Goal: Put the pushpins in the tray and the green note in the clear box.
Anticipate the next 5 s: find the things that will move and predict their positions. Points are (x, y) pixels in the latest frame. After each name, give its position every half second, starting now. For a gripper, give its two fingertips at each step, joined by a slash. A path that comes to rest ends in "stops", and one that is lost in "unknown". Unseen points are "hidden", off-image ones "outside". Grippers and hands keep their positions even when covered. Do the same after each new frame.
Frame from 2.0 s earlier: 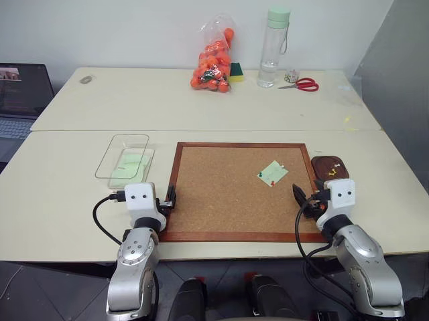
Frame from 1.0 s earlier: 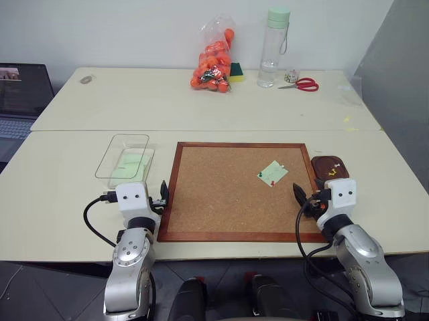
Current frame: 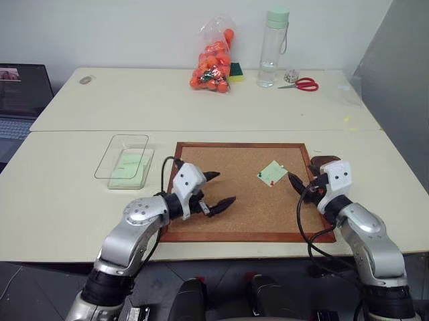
left gripper: (220, 173)/(236, 197) (229, 179)/(238, 193) (239, 185)/(241, 189) (241, 190)/(242, 192) stops
right gripper: (288, 172)/(308, 165) (280, 170)/(299, 163) (272, 169)/(289, 160) (270, 169)/(285, 161) (273, 167)/(281, 162) (278, 163)/(280, 162) (279, 160)/(281, 158) (286, 155)/(288, 153) (310, 152)/(313, 150) (330, 161)/(335, 159) (317, 168)/(332, 162)

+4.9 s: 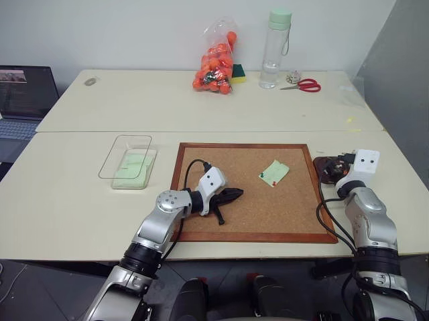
red pushpin: (273, 183) (273, 183) (273, 183) hidden hidden hidden hidden hidden hidden hidden (326, 167)
right gripper: (324, 165)/(339, 160) (290, 180)/(306, 170) (266, 188)/(281, 175) (263, 185)/(272, 177) (267, 180)/(270, 178) (269, 176)/(271, 174) (275, 167)/(276, 165) (296, 165)/(298, 163) (317, 163)/(320, 161) (318, 165)/(339, 159) (259, 177)/(277, 164)

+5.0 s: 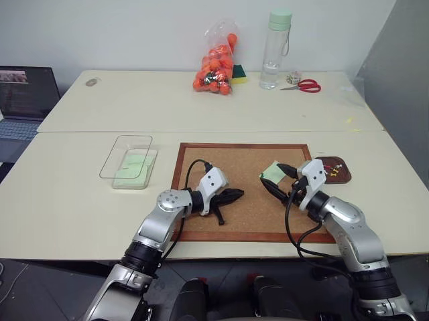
green paper note: (274, 173) (274, 173) (274, 173) (275, 169) (273, 174) (272, 173) (268, 167) (259, 169) stops
left gripper: (243, 191)/(244, 193) (243, 191)/(244, 193) (243, 191)/(244, 193) (243, 191)/(244, 193) (244, 183)/(245, 187) (244, 173)/(252, 182) (245, 166)/(260, 176) (247, 165)/(261, 170) (251, 166)/(258, 169) (252, 165)/(255, 167) (251, 161)/(253, 162)
right gripper: (259, 177)/(277, 164) (250, 179)/(265, 168) (254, 174)/(260, 169) (257, 165)/(258, 163) (259, 162)/(260, 160) (260, 154)/(262, 152) (258, 147)/(260, 145) (249, 148)/(250, 146) stops

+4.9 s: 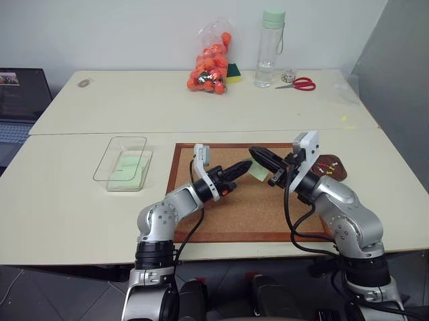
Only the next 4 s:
green paper note: (257, 168) (256, 165) (259, 168) (264, 175) (265, 178) (256, 172) (197, 149) (135, 152) (128, 162)
left gripper: (251, 160)/(253, 162) (250, 161)/(252, 162) (253, 165)/(255, 166) (259, 171)/(260, 173) (261, 174)/(262, 175) (252, 167)/(253, 169) (193, 145)/(195, 146) (128, 143)/(131, 144) (116, 150)/(135, 150)
right gripper: (249, 149)/(250, 147) (252, 149)/(254, 147) (280, 147)/(281, 145) (321, 150)/(323, 149) (324, 161)/(334, 158) (300, 165)/(321, 155) (259, 169)/(279, 150) (246, 168)/(264, 148) (247, 163)/(266, 145)

